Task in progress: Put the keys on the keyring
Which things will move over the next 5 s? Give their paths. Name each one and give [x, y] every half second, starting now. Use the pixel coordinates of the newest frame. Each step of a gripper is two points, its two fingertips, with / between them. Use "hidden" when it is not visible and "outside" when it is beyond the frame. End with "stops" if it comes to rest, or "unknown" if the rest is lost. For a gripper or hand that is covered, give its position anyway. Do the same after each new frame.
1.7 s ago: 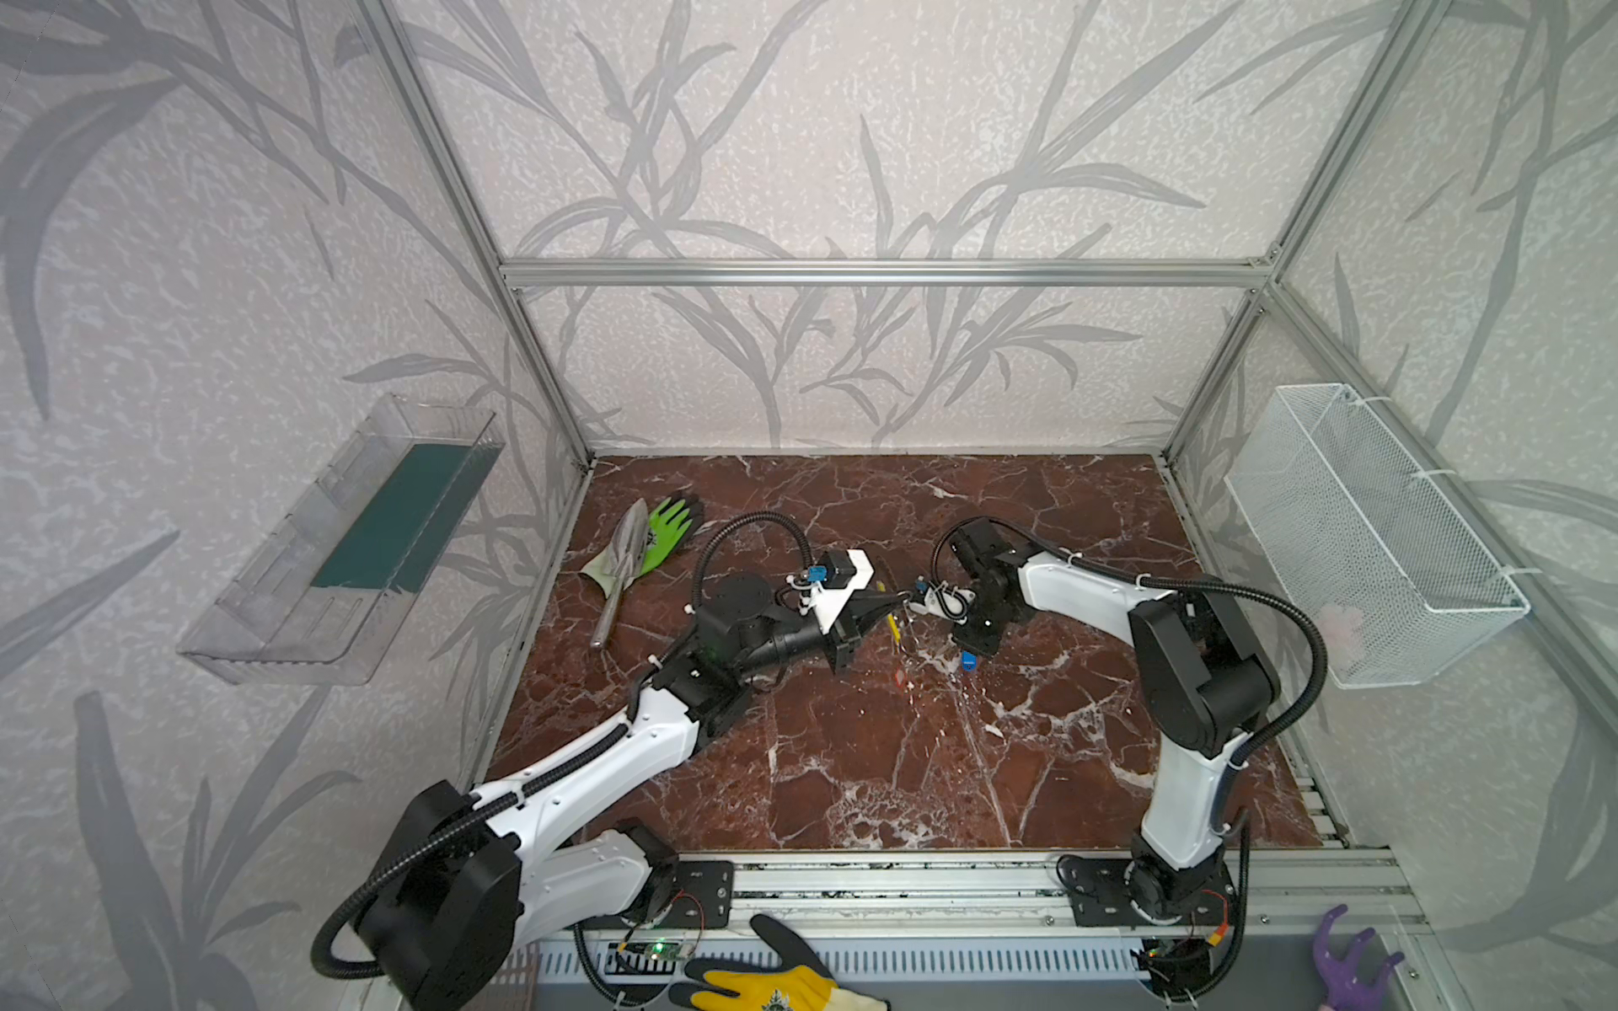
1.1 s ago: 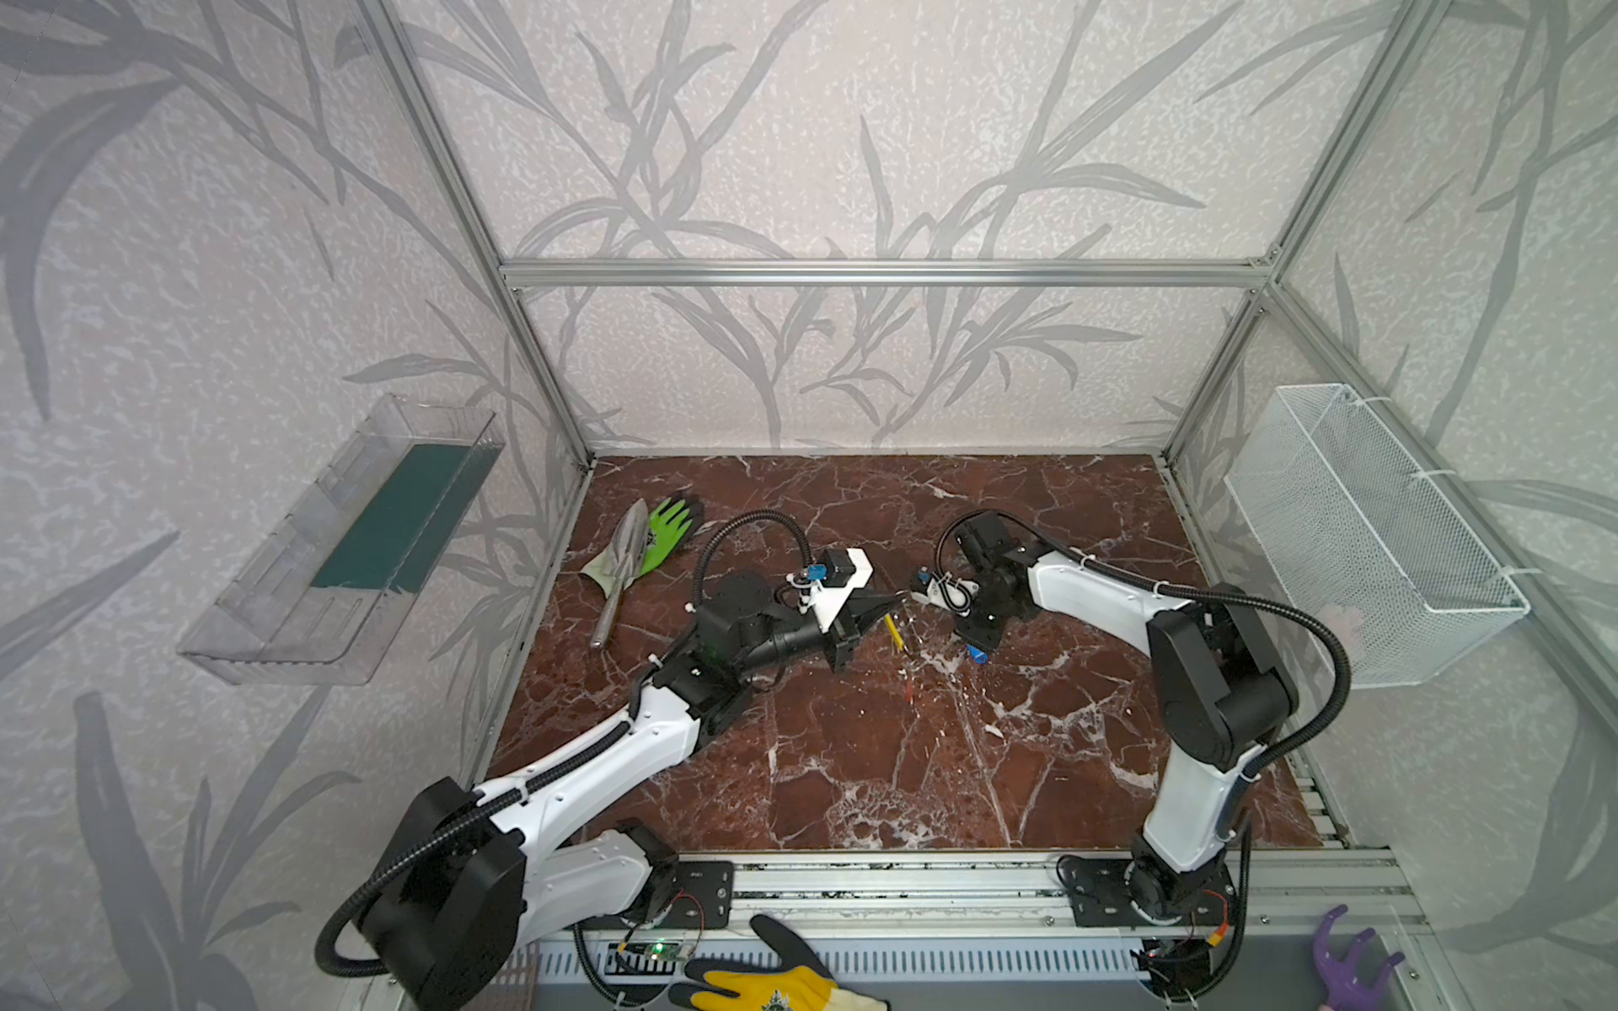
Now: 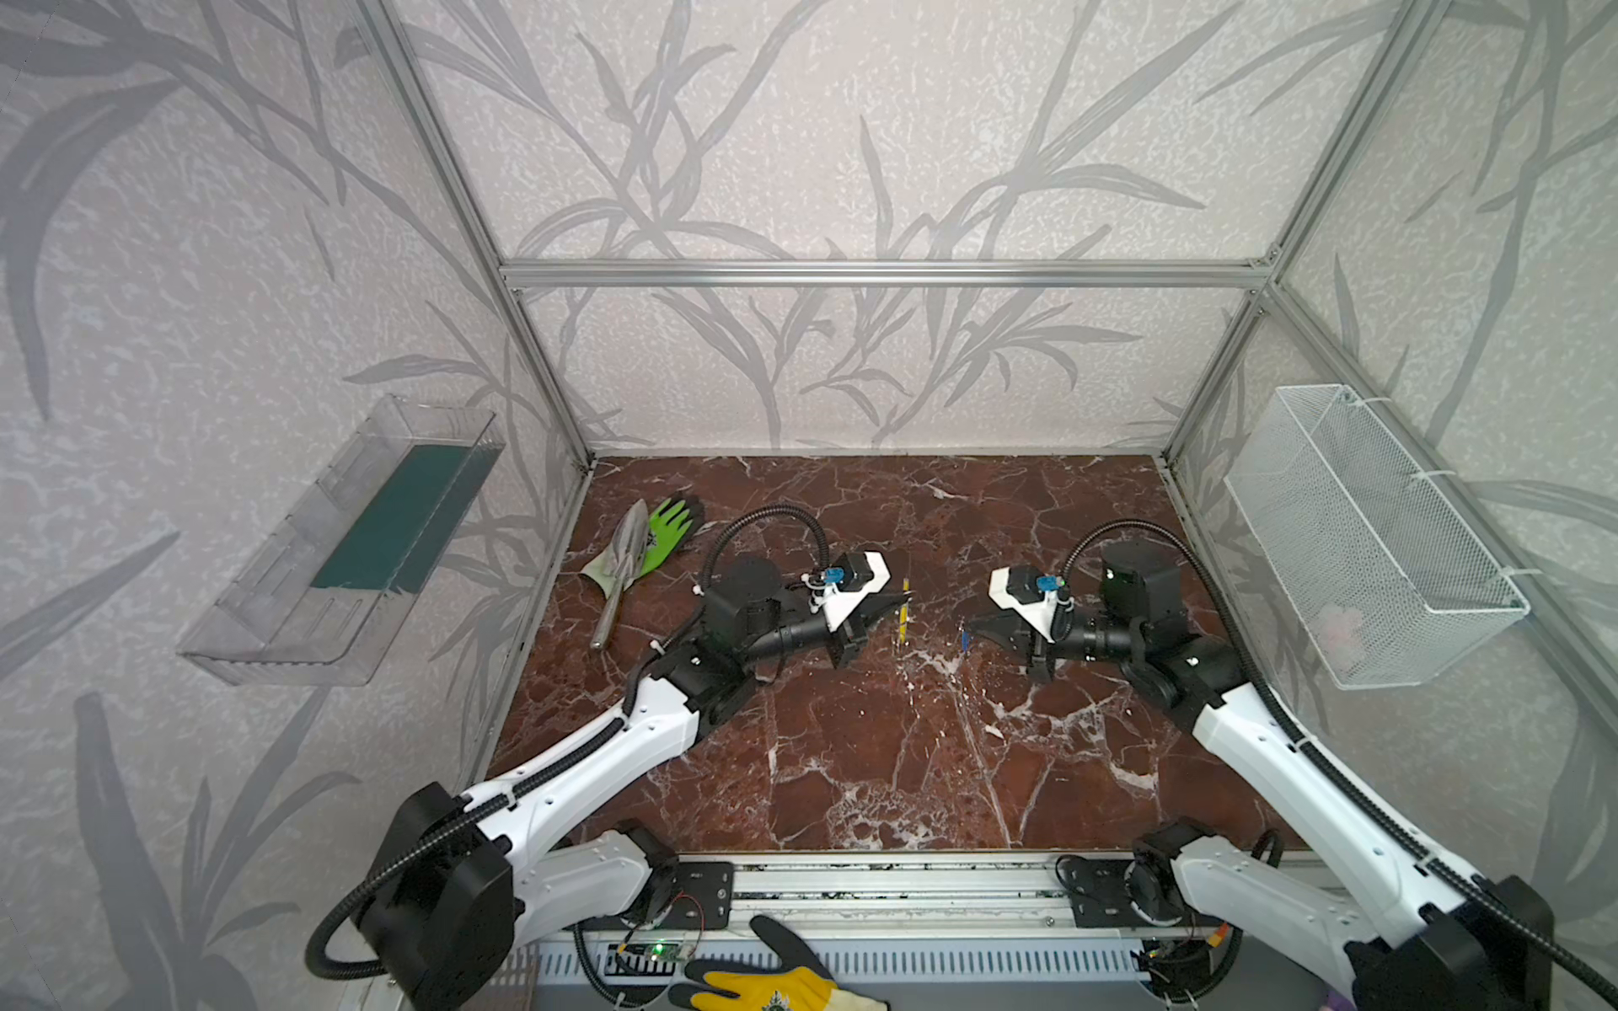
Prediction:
metal keyring with yellow sleeve: [905, 619] [921, 621] [931, 623] [933, 624] [933, 624] [941, 622] [947, 622] [950, 620] [943, 617] [962, 621] [966, 636]
left gripper: [908, 594]/[908, 602] [926, 598]/[926, 605] [939, 599]/[939, 607] [944, 600]/[944, 608] [945, 603]/[945, 610] [948, 594]/[948, 602] [956, 598]/[956, 604] [960, 597]/[960, 602] [963, 594]/[963, 600] [970, 596]/[970, 603] [975, 619]/[975, 627]

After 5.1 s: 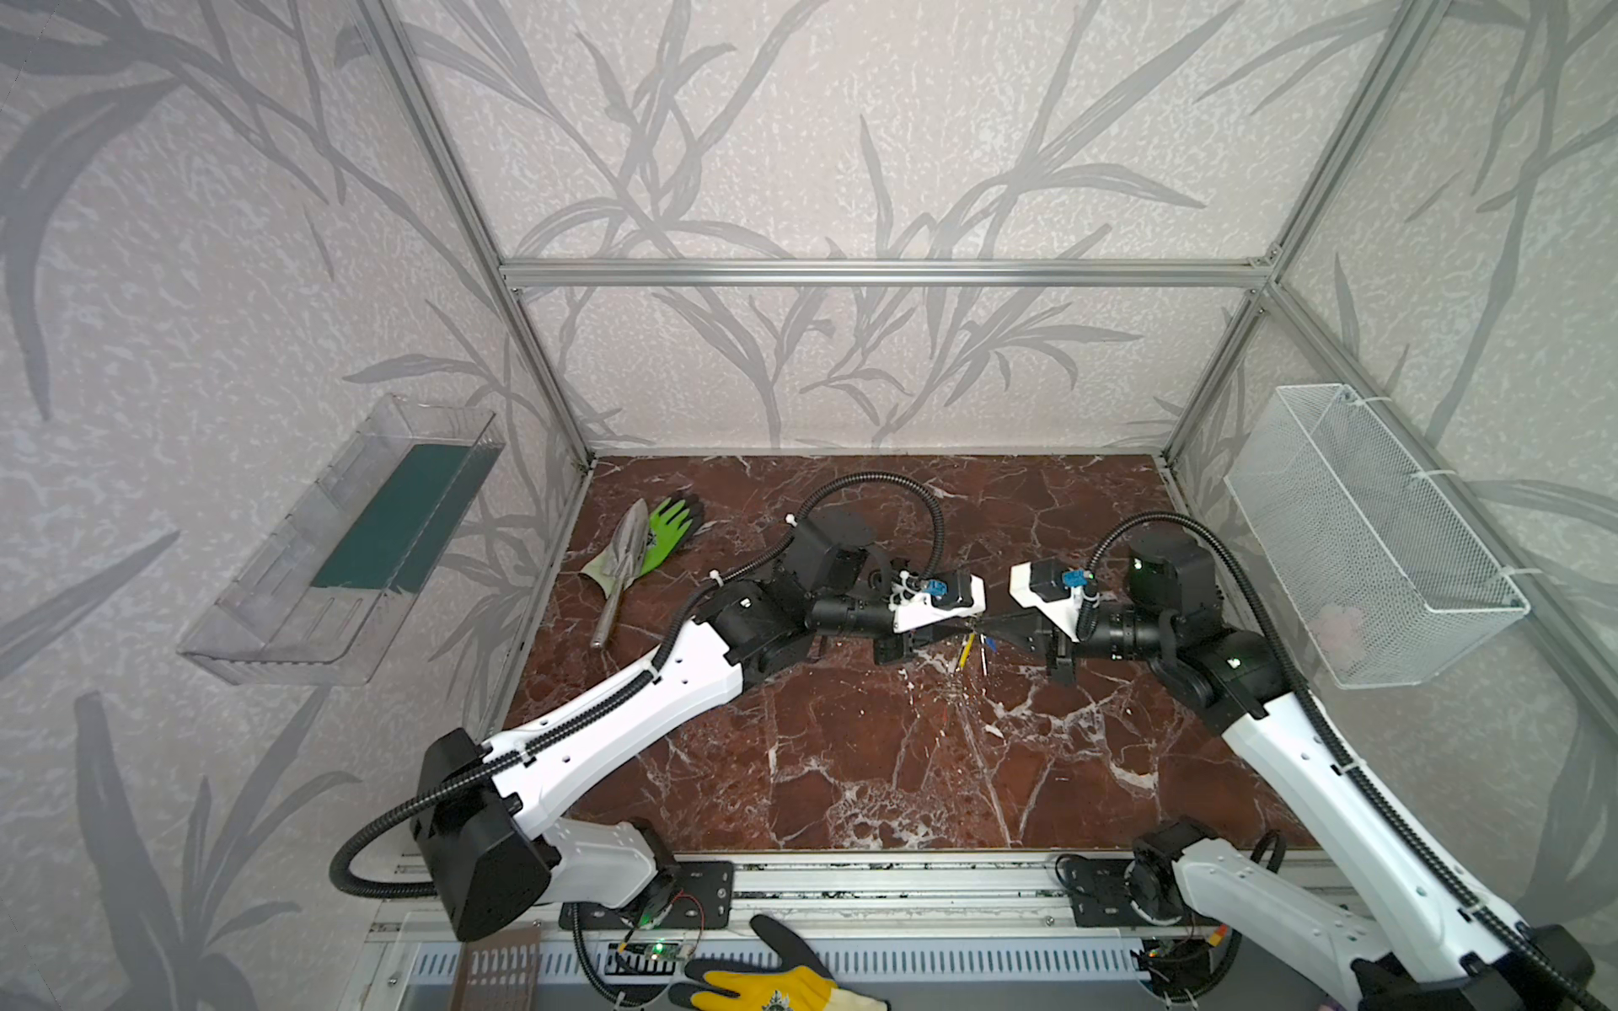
metal keyring with yellow sleeve: [966, 639] [966, 642] [971, 629] [973, 614] [958, 609] [963, 602] [969, 603] [965, 612] [967, 613] [989, 623] [978, 642]
key with red tag: hidden [963, 730] [951, 667] [961, 690] [943, 693] [928, 677] [956, 689] [973, 708] [963, 700] hidden hidden
left gripper: [976, 624]/[976, 632] [978, 624]/[978, 632] [986, 612]/[986, 619] [988, 586]/[988, 594] [986, 586]/[986, 594] [983, 584]/[983, 591] [981, 590]/[981, 597] [978, 594]/[978, 602] [977, 595]/[977, 603] [981, 603]/[981, 611] [983, 624]/[983, 632]
right gripper: [981, 622]/[981, 629] [981, 622]/[981, 629] [986, 624]/[986, 632] [996, 617]/[996, 627] [996, 612]/[996, 622] [988, 612]/[988, 622] [1023, 591]/[1013, 612] [987, 592]/[985, 606] [986, 597]/[986, 605] [995, 603]/[995, 610] [991, 622]/[991, 629]

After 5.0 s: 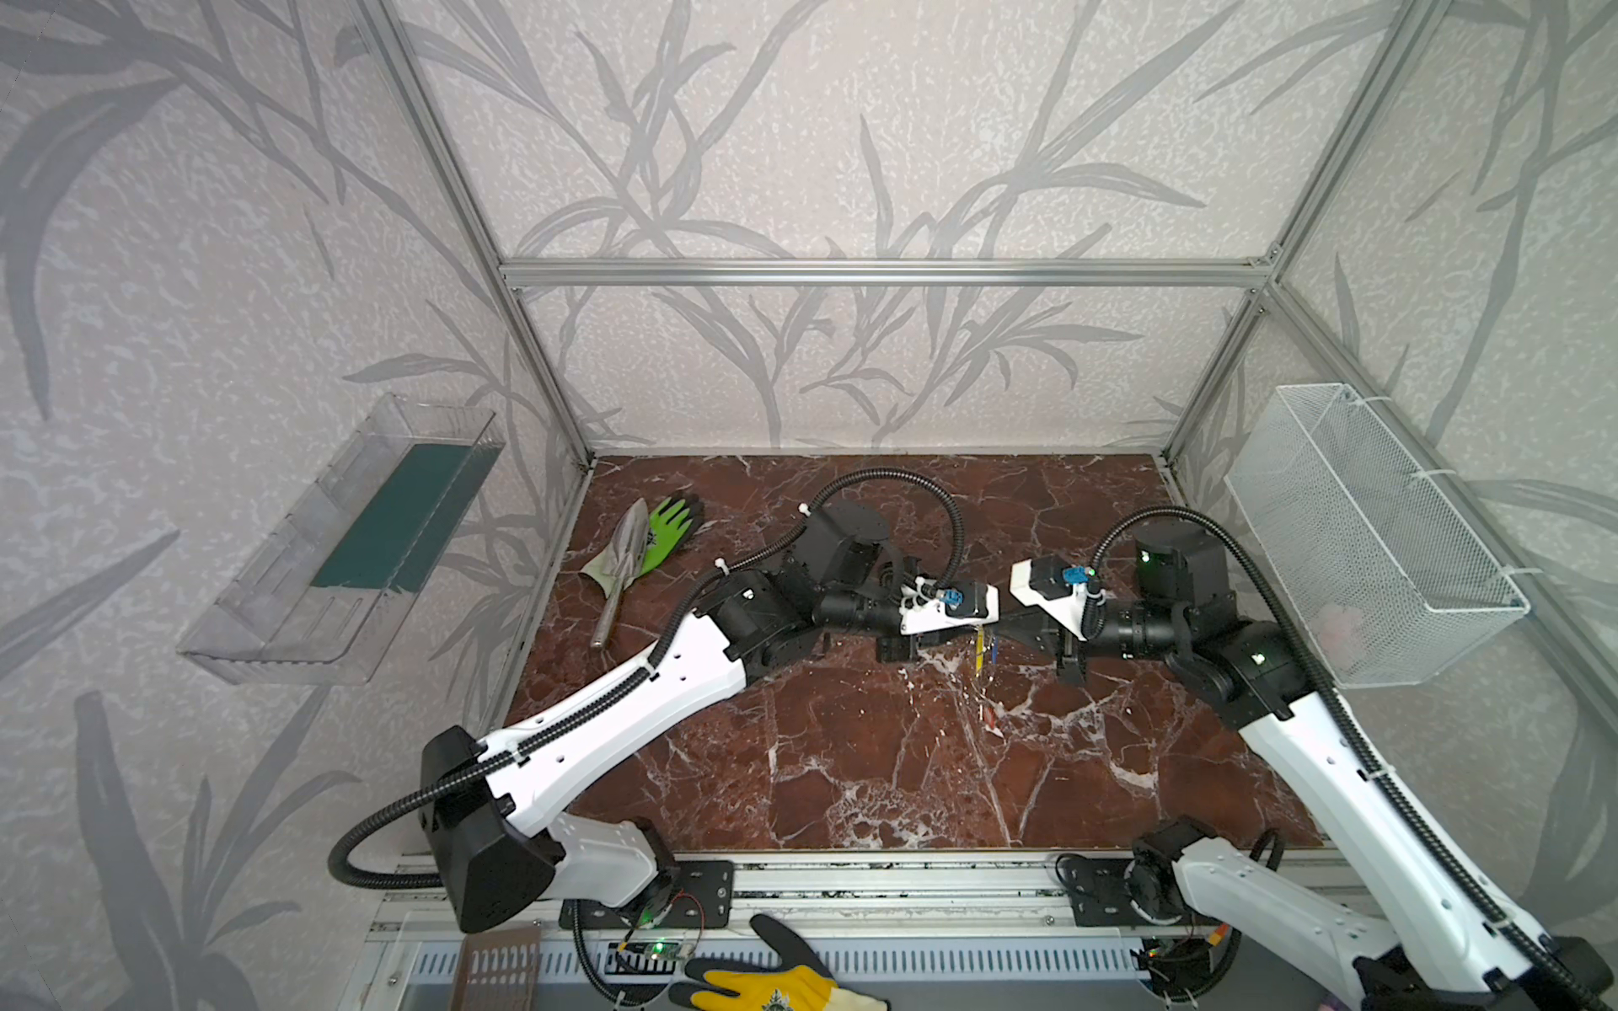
metal keyring with yellow sleeve: [978, 642] [976, 650] [976, 642] [963, 622] [959, 609] [970, 605] [958, 586] [973, 594] [976, 604] [982, 612] [969, 624]
key with blue tag: [994, 647] [988, 652] [988, 647] [991, 617] [995, 606] [996, 602] [988, 584] [994, 596] [994, 602] [997, 606] [993, 619]
left gripper: [983, 624]/[983, 632] [986, 637]/[986, 645] [988, 629]/[988, 637] [986, 599]/[986, 607] [988, 584]/[988, 592] [993, 577]/[993, 585] [988, 564]/[988, 571] [991, 576]/[991, 584] [988, 581]/[988, 589] [984, 589]/[984, 597] [981, 609]/[981, 617]
right gripper: [991, 622]/[991, 629] [994, 632]/[994, 639] [988, 639]/[988, 647] [991, 627]/[991, 634] [995, 610]/[993, 620] [1000, 609]/[1000, 621] [1044, 586]/[1029, 609] [1016, 576]/[1009, 599] [994, 581]/[994, 591] [997, 589]/[997, 598] [995, 605]/[995, 613]

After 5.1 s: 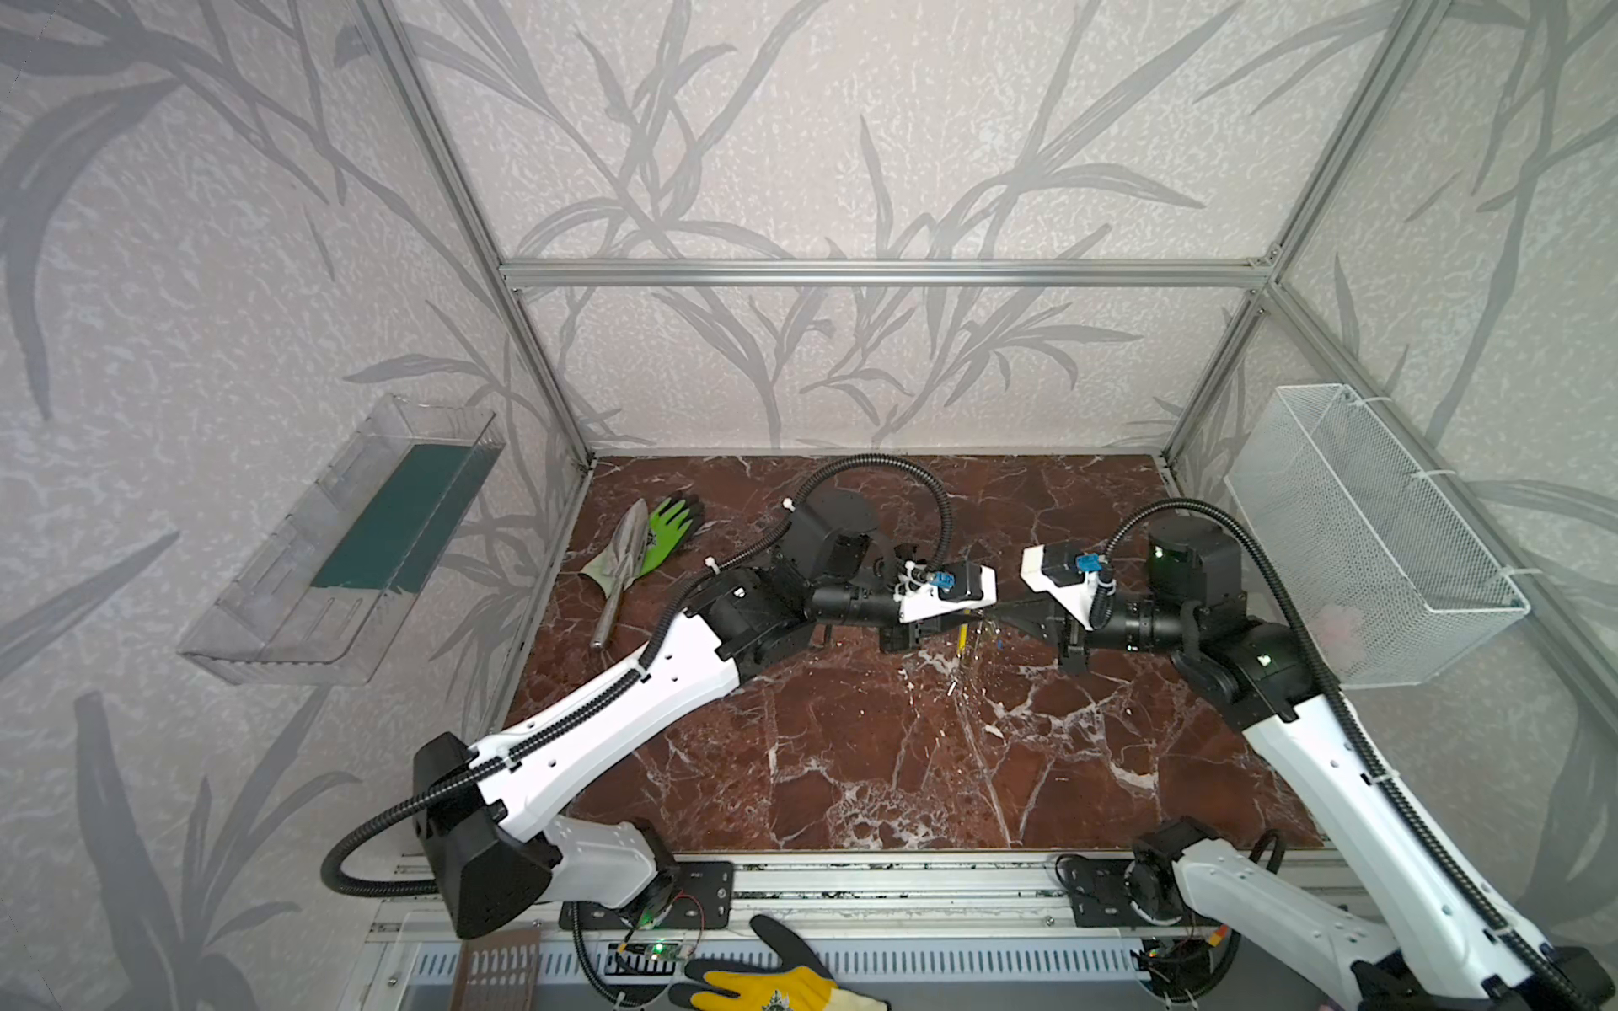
metal keyring with yellow sleeve: [963, 627] [963, 637] [963, 637] [978, 619] [972, 594] [957, 574] [962, 576] [967, 576] [965, 580] [975, 590] [982, 608]
key with blue tag: [991, 622] [991, 632] [991, 634] [989, 624] [994, 592] [997, 586] [1000, 586] [996, 579] [995, 584] [1002, 593] [1009, 613]
left gripper: [981, 614]/[981, 622] [978, 622]/[978, 629] [981, 622]/[981, 629] [984, 603]/[984, 611] [988, 575]/[988, 583] [995, 559]/[995, 567] [990, 551]/[990, 558] [988, 552]/[988, 560] [992, 555]/[992, 563] [997, 562]/[997, 569] [1001, 582]/[1001, 589]
right gripper: [994, 609]/[994, 617] [988, 622]/[988, 629] [986, 624]/[986, 632] [988, 628]/[988, 636] [990, 608]/[989, 618] [1002, 579]/[998, 592] [1031, 555]/[1021, 584] [1021, 548]/[1013, 574] [1005, 554]/[1003, 571] [1001, 566]/[1001, 575] [1004, 584]/[1004, 592]

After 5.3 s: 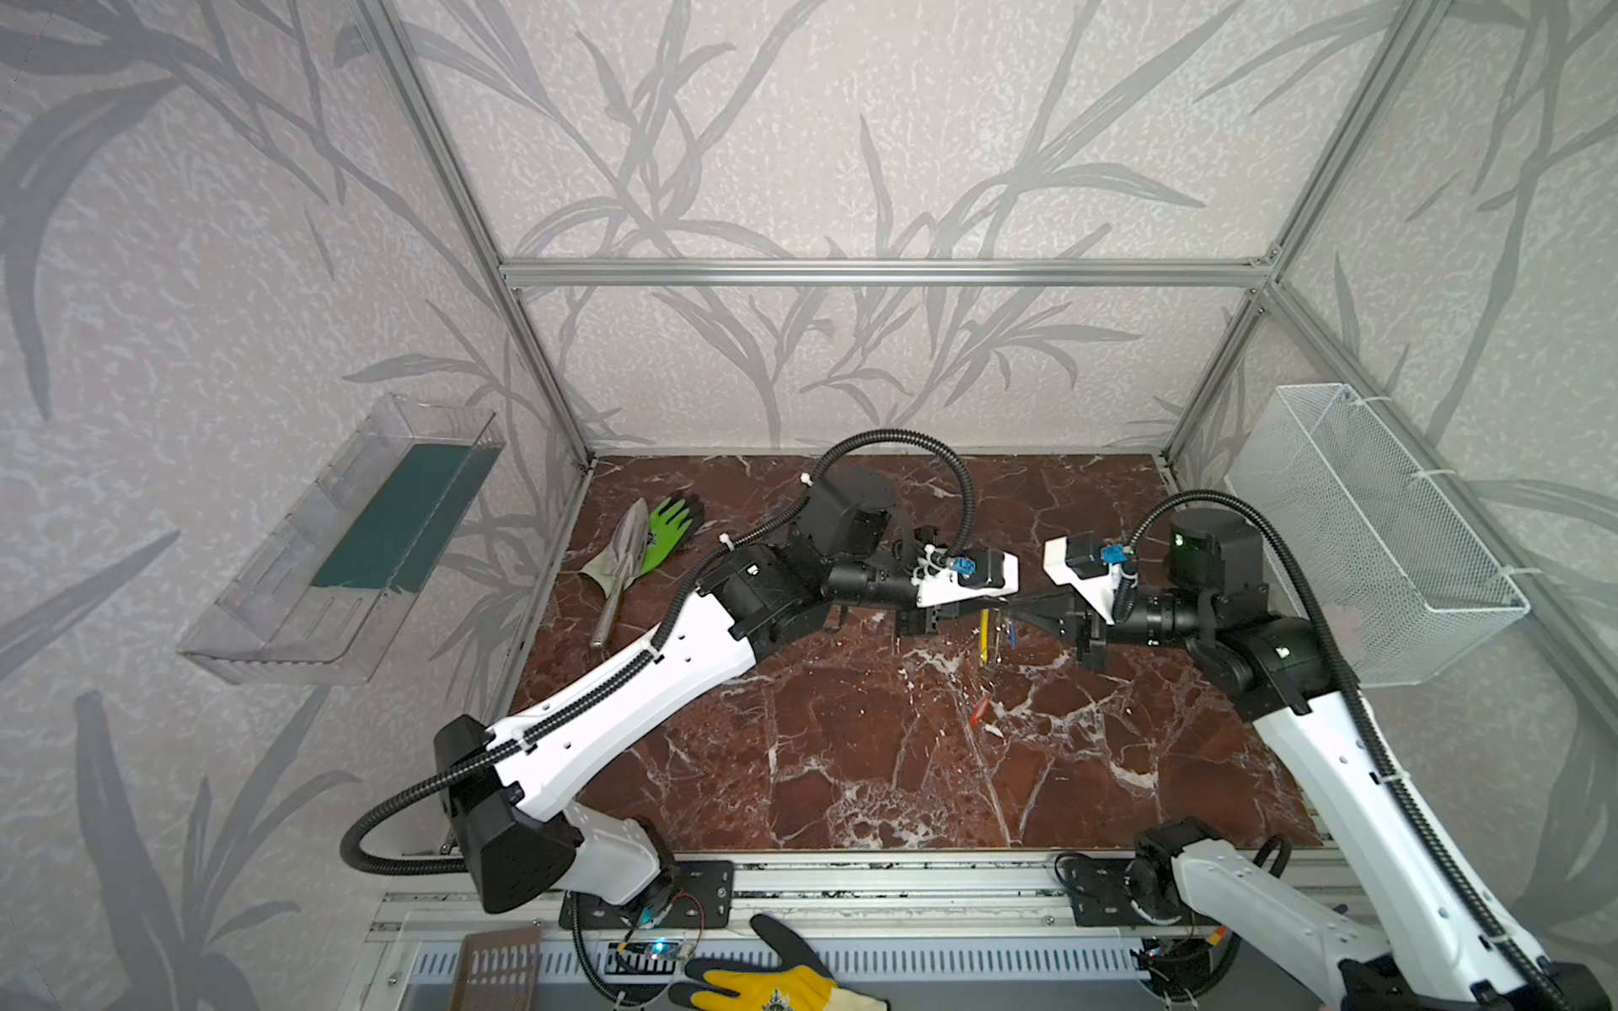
metal keyring with yellow sleeve: [983, 622] [986, 631] [983, 627] [995, 600] [993, 582] [982, 574] [976, 567] [983, 581] [987, 594] stops
key with blue tag: [1011, 629] [1007, 641] [999, 637] [1010, 601] [1016, 577] [1018, 573] [1019, 571] [1017, 577] stops
key with red tag: [978, 713] hidden hidden hidden [976, 667] hidden hidden hidden [988, 693] [994, 703] hidden
left gripper: [1004, 599]/[1004, 607] [1006, 613]/[1006, 621] [1009, 609]/[1009, 617] [1009, 578]/[1009, 585] [1011, 556]/[1011, 563] [1015, 551]/[1015, 558] [1018, 550]/[1018, 557] [1013, 558]/[1013, 566] [1007, 565]/[1007, 573] stops

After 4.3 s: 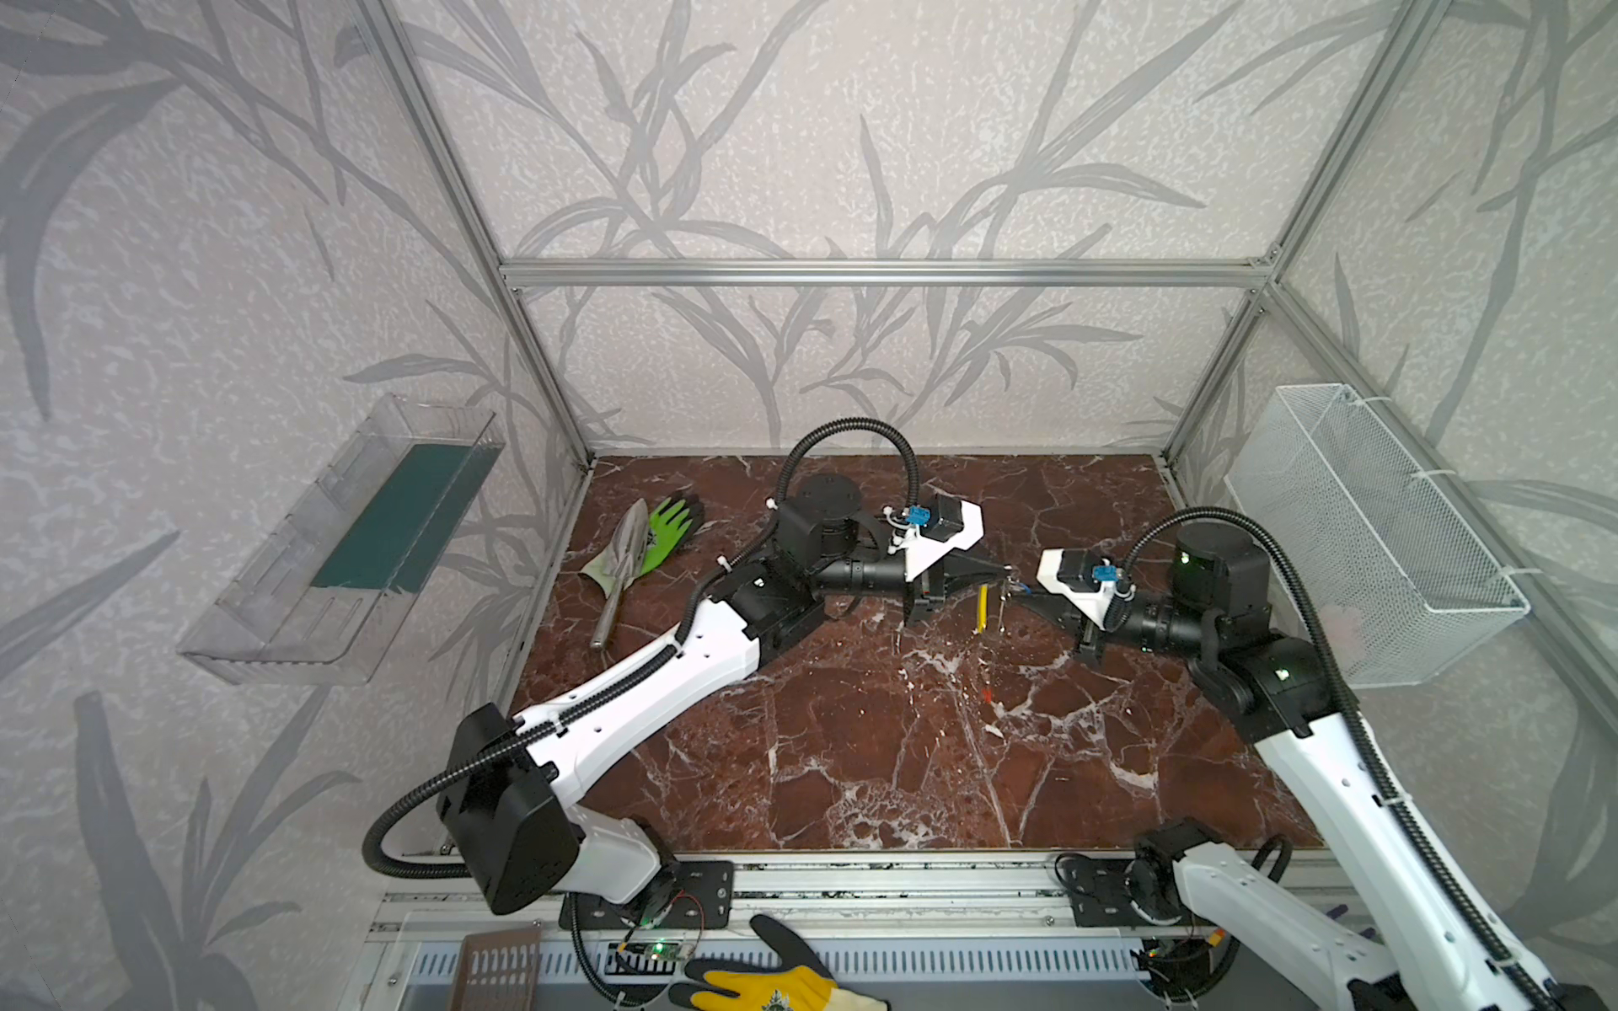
metal keyring with yellow sleeve: [981, 596] [980, 599] [979, 601] [985, 605] [972, 617] [930, 633] [878, 624] [920, 645] [932, 653] stops
key with blue tag: [1009, 586] [1013, 585] [1017, 584] [1018, 590] [1004, 601] [953, 624] [920, 619] [956, 644] [979, 659] stops
key with red tag: [994, 703] hidden hidden hidden hidden [938, 685] [874, 659] stops
left gripper: [1006, 566]/[1006, 574] [1002, 571]/[1002, 579] [998, 577]/[998, 584] [996, 584]/[996, 592] [979, 586]/[978, 594] [909, 581]/[904, 592] [863, 564]/[857, 579] [866, 576]/[857, 591] [866, 578]/[856, 593] [825, 575]/[815, 587] [734, 581]/[719, 584]
right gripper: [1011, 589]/[1011, 596] [1014, 588]/[1014, 595] [1018, 587]/[1018, 594] [1016, 590]/[1016, 597] [1004, 599]/[1004, 607] [955, 617]/[956, 625] [922, 620]/[925, 629] [962, 657]/[968, 665] [981, 668]/[991, 677] [1002, 657]/[1016, 673] [1036, 644]/[1047, 665]

